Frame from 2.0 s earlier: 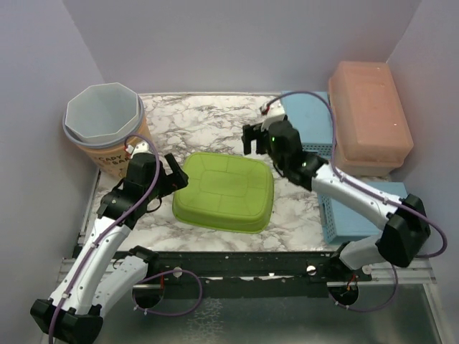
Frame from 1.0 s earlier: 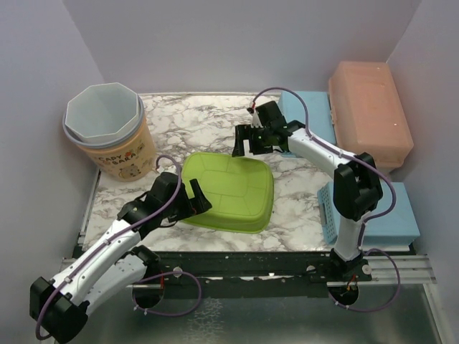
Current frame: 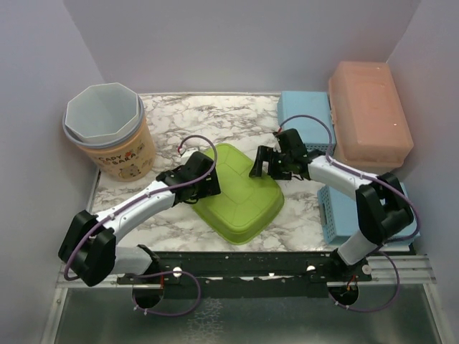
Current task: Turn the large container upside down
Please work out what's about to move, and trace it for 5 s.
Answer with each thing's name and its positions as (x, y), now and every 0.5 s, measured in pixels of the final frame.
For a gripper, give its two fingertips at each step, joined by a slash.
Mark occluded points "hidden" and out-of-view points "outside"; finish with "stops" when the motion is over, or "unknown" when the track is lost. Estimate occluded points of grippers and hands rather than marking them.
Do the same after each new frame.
green plastic tub: (237, 193) (242, 180) (244, 176) (244, 176) (244, 176) (244, 175) (243, 167) (242, 155) (242, 146) (243, 133) (243, 125)
robot's left gripper: (193, 195)/(217, 190) (212, 169)/(235, 164) (205, 172)/(228, 166) (197, 186)/(220, 179) (189, 180)/(211, 170) (183, 183)/(205, 172) stops
robot's right gripper: (251, 175)/(270, 178) (261, 181)/(281, 189) (265, 169)/(286, 175) (236, 212)/(251, 205) (225, 204)/(243, 196) (222, 222)/(237, 210) (224, 211)/(244, 199) (213, 200)/(234, 188) (220, 189)/(241, 178) (222, 171)/(243, 163) (224, 161)/(245, 154)

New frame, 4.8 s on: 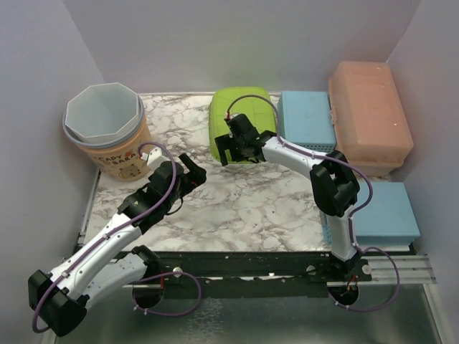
robot's left gripper: (183, 183)/(204, 170) (182, 184)/(203, 171) (172, 181)/(193, 168) (168, 183)/(189, 169) (168, 183)/(189, 169) (168, 183)/(190, 170) (180, 175)/(204, 165) (200, 119)/(222, 112) (209, 120)/(229, 115) (215, 111)/(234, 109) (213, 106)/(233, 104)
robot's right gripper: (223, 161)/(244, 154) (218, 158)/(237, 152) (194, 124)/(212, 122) (188, 120)/(206, 118) (194, 115)/(213, 114) (194, 111)/(215, 109) (245, 102)/(269, 104) (268, 174)/(289, 179) (283, 182)/(304, 189) (296, 183)/(320, 190) (285, 181)/(309, 187)

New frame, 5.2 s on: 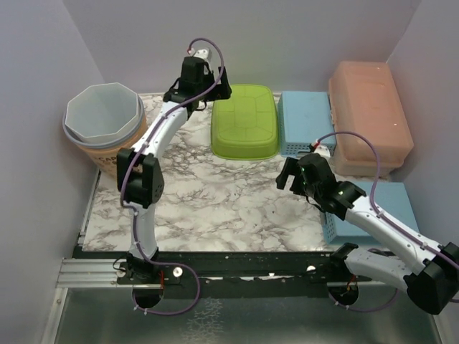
robot's left gripper: (206, 93)/(229, 90) (153, 96)/(181, 87) (101, 114)/(130, 95) (55, 132)/(79, 109) (61, 137)/(83, 115) (72, 138)/(87, 123) (74, 138)/(85, 126) (75, 137)/(85, 126) (77, 135)/(88, 124) (80, 136)/(89, 127) (83, 133)/(84, 132)
robot's right gripper: (278, 178)/(301, 184) (260, 173)/(282, 177) (258, 174)/(280, 177) (256, 174)/(277, 177) (255, 178)/(277, 182) (252, 173)/(273, 178) (251, 174)/(273, 180) (251, 178)/(272, 183) stops

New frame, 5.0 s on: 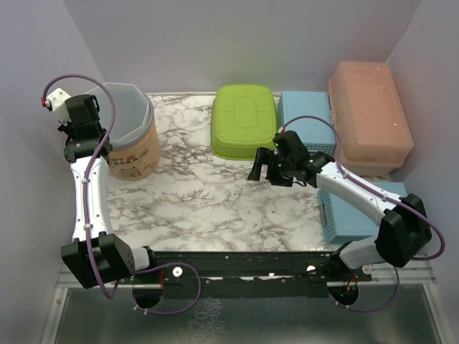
white octagonal bin: (119, 128) (122, 124) (116, 105) (107, 80) (112, 53) (165, 69) (212, 104) (246, 155) (256, 180) (252, 183) (250, 181)
robot's left gripper: (83, 133)/(84, 132) (82, 127)/(82, 126) (71, 105)/(71, 105) (64, 90)/(64, 89) (53, 65)/(53, 65) (120, 73)/(120, 73) (181, 94)/(181, 94) (213, 139)/(213, 139) (217, 173)/(217, 173) (208, 186)/(208, 186) (207, 194)/(207, 194)
robot's right gripper: (249, 178)/(271, 183) (248, 176)/(270, 181) (248, 172)/(269, 176) (246, 168)/(267, 172) (247, 168)/(267, 172) (264, 159)/(283, 163) (297, 144)/(314, 153) (320, 148)/(335, 162) (293, 148)/(313, 160) (298, 159)/(318, 173) (290, 165)/(304, 179)

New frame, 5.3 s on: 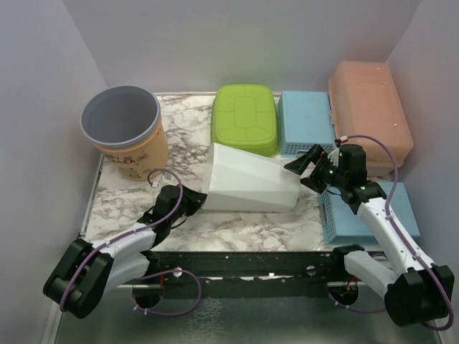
white octagonal bin: (250, 180) (247, 176) (247, 176) (247, 176) (247, 176) (246, 176) (245, 176) (246, 175) (248, 173) (253, 170) (257, 168)
robot's left gripper: (206, 197)/(208, 195) (200, 199)/(211, 188) (188, 197)/(201, 185) (178, 170)/(195, 159) (198, 167)/(215, 161) (204, 166)/(212, 164) (206, 166)/(210, 165) (207, 166)/(209, 165) (206, 165)/(208, 165) (206, 166)/(208, 165) (210, 174)/(212, 173)
robot's right gripper: (287, 166)/(300, 179) (283, 165)/(295, 178) (283, 166)/(295, 179) (283, 162)/(296, 175) (282, 162)/(293, 172) (283, 162)/(292, 172) (284, 165)/(291, 172) (289, 165)/(292, 168) (292, 162)/(295, 165) (295, 151)/(298, 154) (293, 139)/(296, 140)

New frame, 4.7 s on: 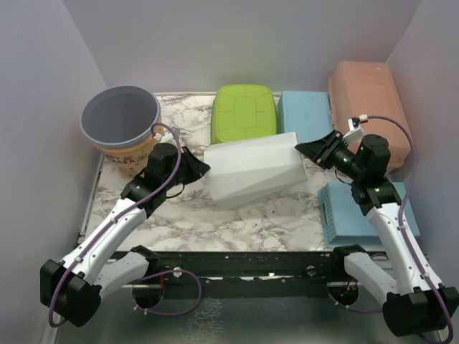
white octagonal bin: (255, 169) (258, 167) (237, 160) (237, 160) (237, 160) (237, 160) (231, 163) (218, 173) (225, 172) (229, 171) (221, 171)
robot's left gripper: (208, 168)/(210, 167) (214, 177)/(215, 176) (215, 180)/(216, 179) (214, 179)/(216, 179) (206, 176)/(216, 172) (199, 172)/(213, 167) (190, 170)/(207, 164) (174, 145)/(193, 138) (177, 157)/(197, 151) (180, 159)/(199, 154) (181, 159)/(200, 154)
robot's right gripper: (296, 146)/(299, 148) (282, 142)/(284, 143) (267, 151)/(269, 152) (266, 151)/(272, 153) (276, 146)/(290, 151) (271, 143)/(283, 147) (248, 145)/(260, 149) (235, 152)/(245, 156) (235, 154)/(247, 157) (247, 161)/(261, 162) (234, 158)/(245, 160)

